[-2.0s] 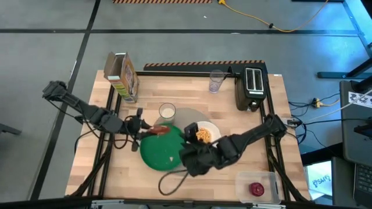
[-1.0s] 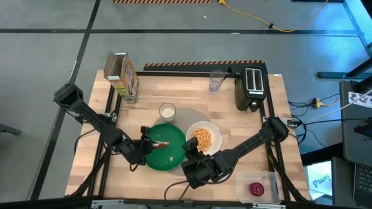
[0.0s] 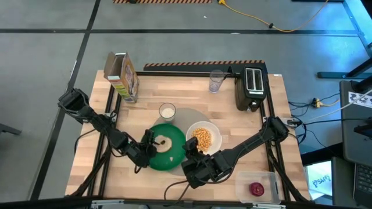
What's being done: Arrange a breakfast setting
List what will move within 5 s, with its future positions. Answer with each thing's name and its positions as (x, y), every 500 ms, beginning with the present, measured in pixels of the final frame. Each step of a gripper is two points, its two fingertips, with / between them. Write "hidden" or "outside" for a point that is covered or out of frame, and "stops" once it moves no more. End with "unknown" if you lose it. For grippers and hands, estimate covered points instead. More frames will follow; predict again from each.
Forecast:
robot's left gripper: (160, 144)/(158, 152) (159, 151)/(156, 159) (154, 143)/(152, 153) (155, 136)/(154, 146) (160, 125)/(160, 134) (166, 126)/(167, 135) (169, 122)/(170, 132) (173, 127)/(173, 137) (176, 140)/(176, 149) (176, 148)/(175, 158) (176, 148)/(175, 158)
robot's right gripper: (184, 152)/(183, 146) (185, 153)/(183, 147) (196, 142)/(194, 136) (211, 131)/(210, 125) (221, 126)/(222, 119) (218, 134)/(218, 126) (216, 128)/(217, 121) (217, 142)/(215, 133) (224, 167)/(220, 159) (233, 183)/(228, 175) (233, 181)/(228, 170)

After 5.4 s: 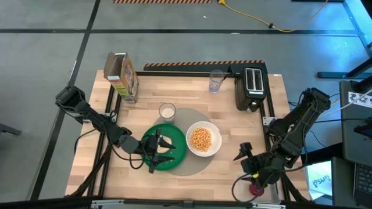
robot's right gripper: (241, 180)/(234, 162) (245, 186)/(239, 168) (255, 200)/(252, 182) (260, 196)/(257, 178) (257, 198)/(256, 180) (258, 200)/(257, 182) (257, 200)/(255, 182) (255, 197)/(254, 183) (257, 198)/(255, 186) (255, 196)/(252, 184) (235, 184)/(230, 172)

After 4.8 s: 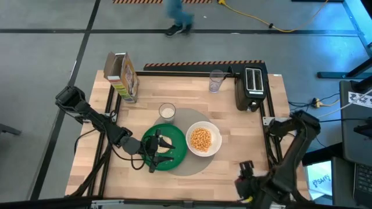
red apple: hidden (220, 157) (209, 139) (199, 122) (191, 109) (188, 104) (186, 107) (187, 112) (188, 113) stops
robot's left gripper: (175, 148)/(174, 158) (175, 150)/(174, 159) (174, 152)/(172, 162) (160, 149)/(157, 158) (151, 144)/(147, 154) stops
robot's right gripper: (243, 191)/(239, 179) (221, 167)/(216, 155) (208, 141)/(204, 130) (198, 125)/(196, 114) (192, 114)/(191, 104) (187, 106)/(185, 96) (187, 111)/(185, 101) (189, 116)/(187, 107) (189, 118)/(187, 109) stops

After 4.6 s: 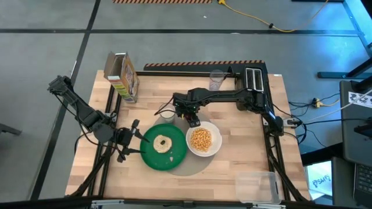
robot's right gripper: (189, 120)/(187, 111) (188, 120)/(186, 111) (188, 123)/(186, 110) (188, 122)/(185, 108) (188, 117)/(185, 102) (193, 112)/(190, 97) (205, 112)/(202, 95) (220, 102)/(222, 86) (219, 97)/(225, 82) (218, 85)/(229, 72) (218, 79)/(231, 70)

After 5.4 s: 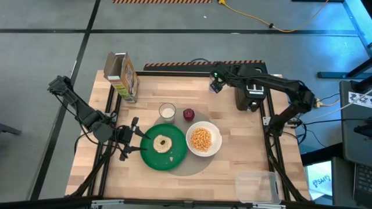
clear plastic cup: (216, 81) (216, 81) (216, 81) (215, 81) (215, 81) (213, 80) (210, 78) stops
spoon with teal handle: hidden hidden hidden hidden hidden (217, 80) (216, 78) (217, 75) (219, 75) (224, 85) (229, 100)
robot's right gripper: (217, 81)/(230, 71) (219, 79)/(228, 73) (221, 78)/(226, 74) (222, 77)/(225, 74) (224, 74)/(224, 74) (221, 70)/(221, 70) (221, 60)/(221, 60) (222, 63)/(222, 63) (229, 63)/(229, 63) (232, 72)/(232, 72) (235, 84)/(235, 84)

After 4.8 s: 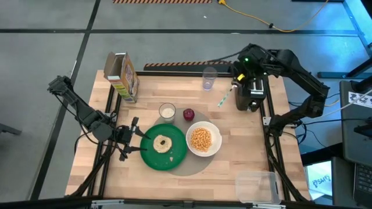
spoon with teal handle: (228, 95) (230, 109) (231, 121) (232, 133) (232, 143) (228, 144) (224, 144) (218, 143) stops
robot's right gripper: (233, 80)/(233, 80) (236, 93)/(236, 93) (236, 104)/(236, 104) (236, 117)/(236, 117) (235, 127)/(235, 127) (230, 129)/(230, 129) (224, 127)/(224, 127) (221, 128)/(221, 128) (222, 129)/(222, 129) (222, 128)/(221, 127) (225, 127)/(224, 124)

